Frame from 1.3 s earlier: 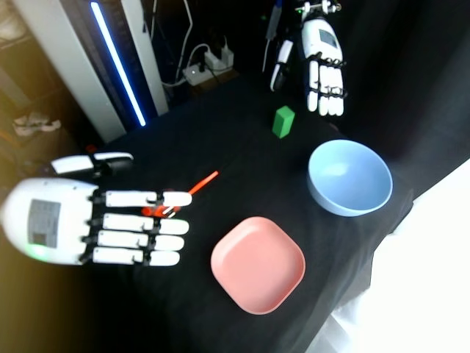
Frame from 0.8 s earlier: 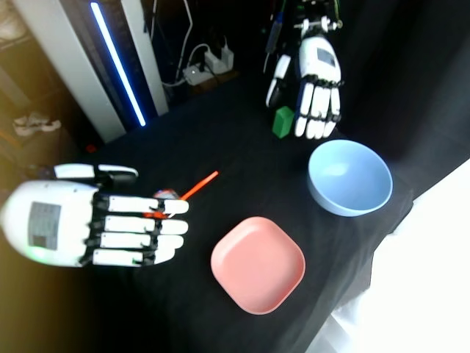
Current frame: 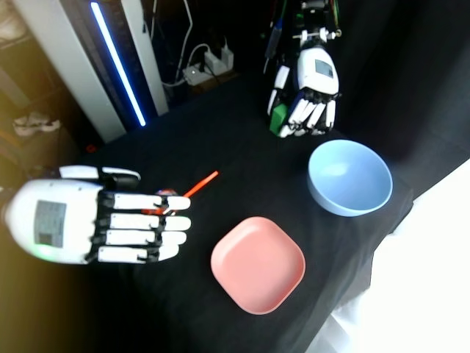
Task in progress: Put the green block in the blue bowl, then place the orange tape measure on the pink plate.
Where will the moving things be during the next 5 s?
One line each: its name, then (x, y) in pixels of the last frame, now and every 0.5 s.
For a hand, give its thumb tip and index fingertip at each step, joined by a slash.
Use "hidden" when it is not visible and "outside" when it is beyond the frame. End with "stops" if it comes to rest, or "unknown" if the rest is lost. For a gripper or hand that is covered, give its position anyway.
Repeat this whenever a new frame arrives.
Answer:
green block: (280, 120) (301, 105) (332, 132) (342, 162) (340, 172) (338, 182) stops
orange tape measure: (167, 204) (167, 204) (167, 204) (167, 204) (167, 204) (167, 204) (165, 204) (160, 205) (155, 199) (203, 201) (241, 234)
left robot hand: (139, 178)/(189, 203) (140, 177)/(191, 202) (142, 181)/(192, 204) (144, 179)/(193, 202) (143, 172)/(194, 197) (142, 166)/(194, 192) (144, 175)/(186, 190) (148, 189)/(180, 196) (153, 184)/(187, 190) (205, 185)/(242, 193) (242, 218)/(272, 238)
right robot hand: (269, 113)/(282, 135) (286, 102)/(299, 118) (315, 129)/(335, 149) (316, 138)/(343, 159) (298, 114)/(332, 130) (279, 90)/(320, 102) (270, 76)/(319, 89) (267, 73)/(319, 88) stops

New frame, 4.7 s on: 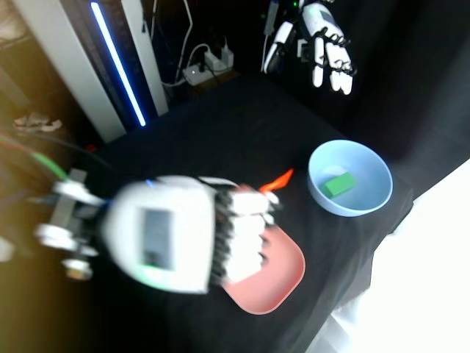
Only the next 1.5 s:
orange tape measure: (236, 206) (248, 248) (267, 265) (269, 271)
left robot hand: (238, 189)/(276, 200) (246, 223)/(285, 252) (230, 188)/(312, 240) (138, 123)/(187, 164)
right robot hand: (266, 71)/(317, 85) (263, 72)/(315, 90) (262, 70)/(316, 89) (261, 63)/(323, 72)

